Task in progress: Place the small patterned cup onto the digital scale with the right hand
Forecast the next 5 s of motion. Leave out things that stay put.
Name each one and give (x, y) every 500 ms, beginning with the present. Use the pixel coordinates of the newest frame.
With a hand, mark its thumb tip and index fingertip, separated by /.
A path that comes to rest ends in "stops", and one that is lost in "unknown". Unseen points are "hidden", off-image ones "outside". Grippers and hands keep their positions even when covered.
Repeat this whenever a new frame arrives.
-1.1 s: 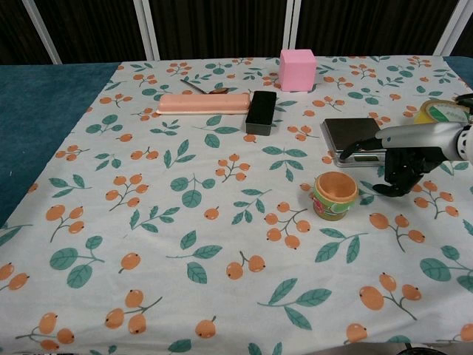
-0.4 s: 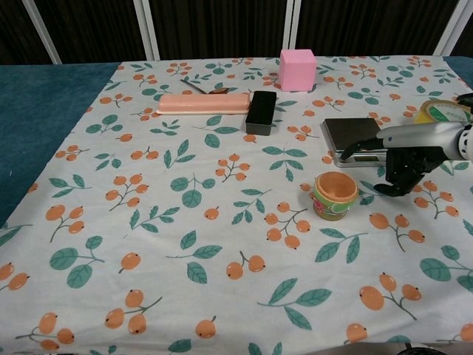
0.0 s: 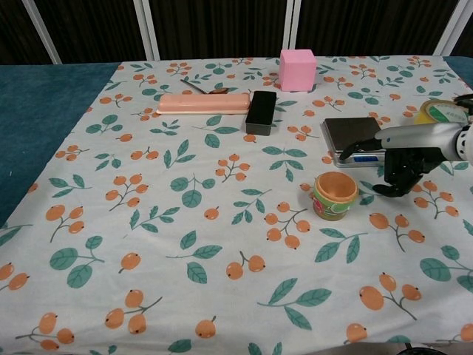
small orange cup with green patterned label: (335, 196) (335, 196) (335, 196) (335, 196) (335, 196) (334, 195) (337, 175) (363, 118) (368, 116) (363, 122) (364, 122)
right robot hand: (374, 188)/(341, 158) (375, 189)/(341, 158) (373, 175)/(345, 155) (387, 172)/(350, 121) (364, 200)/(320, 133) (339, 207)/(299, 155) (336, 187)/(314, 162) (359, 127)/(344, 104) (363, 125)/(351, 100) (366, 126)/(349, 79) (385, 101)/(365, 37)

